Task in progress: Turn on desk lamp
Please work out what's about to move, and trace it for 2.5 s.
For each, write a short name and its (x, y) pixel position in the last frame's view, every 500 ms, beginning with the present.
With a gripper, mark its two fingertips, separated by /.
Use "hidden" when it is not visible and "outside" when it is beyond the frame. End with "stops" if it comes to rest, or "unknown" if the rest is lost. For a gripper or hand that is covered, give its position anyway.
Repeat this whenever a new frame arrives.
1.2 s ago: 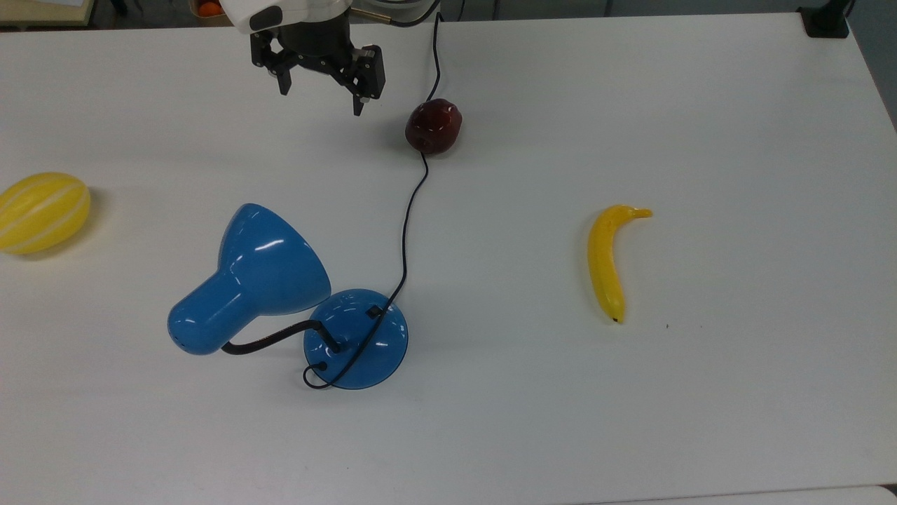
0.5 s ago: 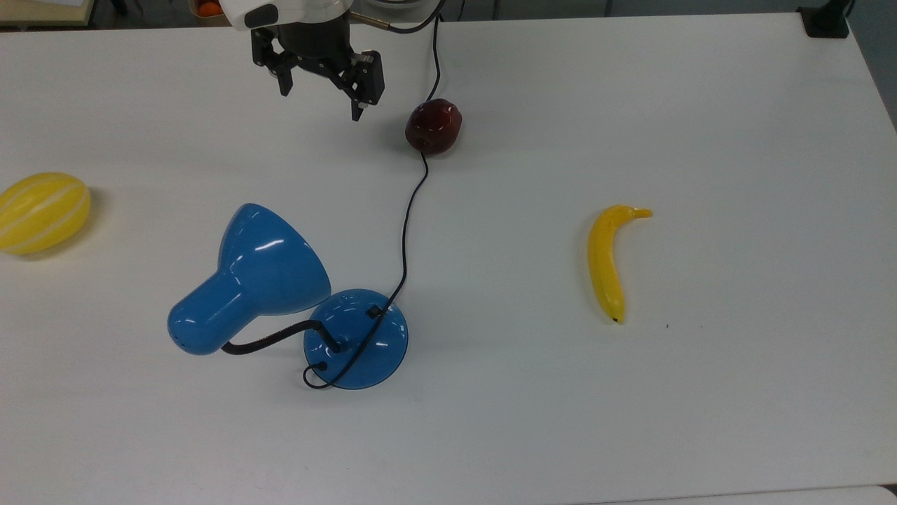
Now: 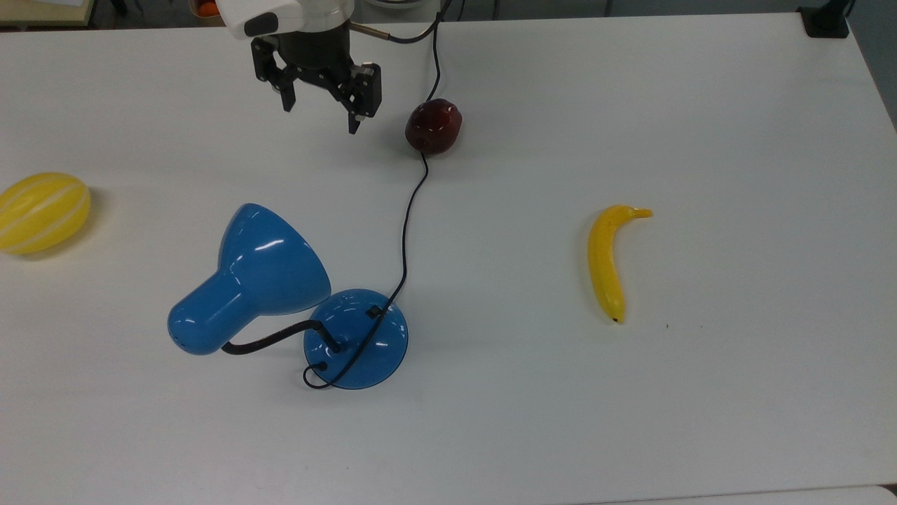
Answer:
black robot gripper: (287, 109)/(352, 132) (324, 186)/(345, 193) (354, 264)/(360, 267) (361, 312)/(367, 314) (350, 314)/(356, 316) (305, 202)/(347, 222)

